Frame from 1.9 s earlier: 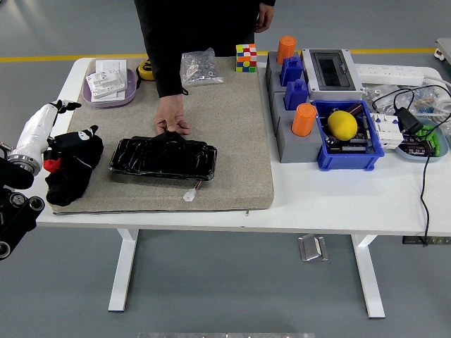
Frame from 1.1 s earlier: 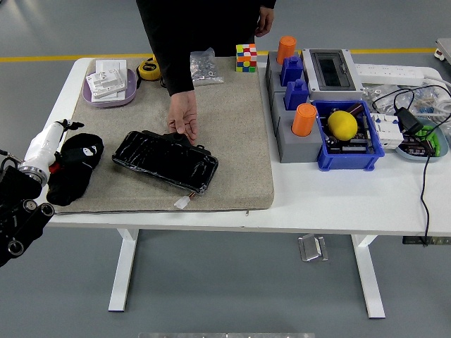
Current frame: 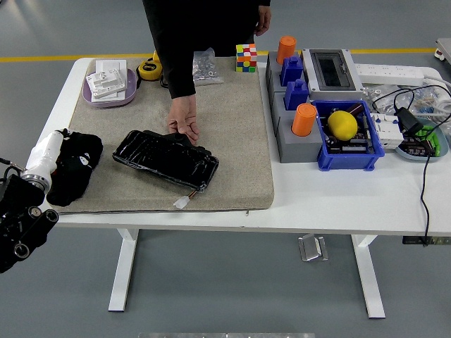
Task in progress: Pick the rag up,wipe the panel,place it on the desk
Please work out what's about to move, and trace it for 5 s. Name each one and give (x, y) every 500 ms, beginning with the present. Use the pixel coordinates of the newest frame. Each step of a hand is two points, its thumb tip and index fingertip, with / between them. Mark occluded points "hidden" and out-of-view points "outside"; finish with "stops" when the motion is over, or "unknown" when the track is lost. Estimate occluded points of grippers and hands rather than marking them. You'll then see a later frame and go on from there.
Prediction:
black rag with red tag: (73, 169) (71, 166) (76, 148) (96, 148) (117, 155) (145, 159) (164, 163) (175, 169) (178, 171) (179, 174) (160, 168)
white five-fingered robot hand: (89, 156)/(77, 135) (84, 151)/(75, 132) (90, 133)/(81, 112) (111, 135)/(104, 112) (134, 143)/(130, 118) (163, 148)/(161, 122) (182, 155)/(185, 127) (193, 163)/(199, 135) (197, 165)/(203, 138) (197, 168)/(203, 142) (178, 161)/(182, 134)

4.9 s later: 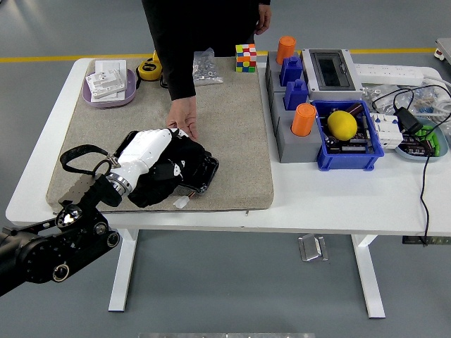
black rag with red tag: (166, 170) (140, 161) (111, 150) (108, 151) (125, 156) (143, 162) (161, 171) (170, 176) (172, 177) (157, 170) (133, 161)
white five-fingered robot hand: (183, 163)/(188, 136) (157, 151)/(159, 125) (130, 139)/(128, 113) (125, 141)/(124, 115) (143, 147)/(144, 121) (162, 155)/(165, 128) (181, 166)/(187, 139) (191, 172)/(198, 145) (193, 173)/(200, 147) (177, 165)/(183, 138) (152, 153)/(154, 126)

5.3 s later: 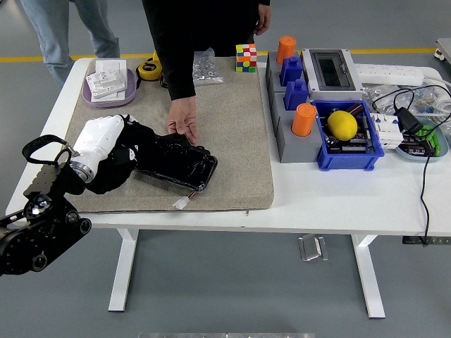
black rag with red tag: (118, 156) (94, 151) (67, 148) (65, 154) (72, 161) (75, 166) stops
white five-fingered robot hand: (136, 148)/(137, 122) (111, 142)/(111, 116) (82, 136)/(78, 112) (79, 141)/(73, 118) (87, 146)/(79, 124) (91, 151)/(83, 129) (94, 145)/(85, 125) (96, 129)/(82, 109) (96, 104)/(77, 84) (87, 86)/(68, 68) (75, 75)/(61, 63)

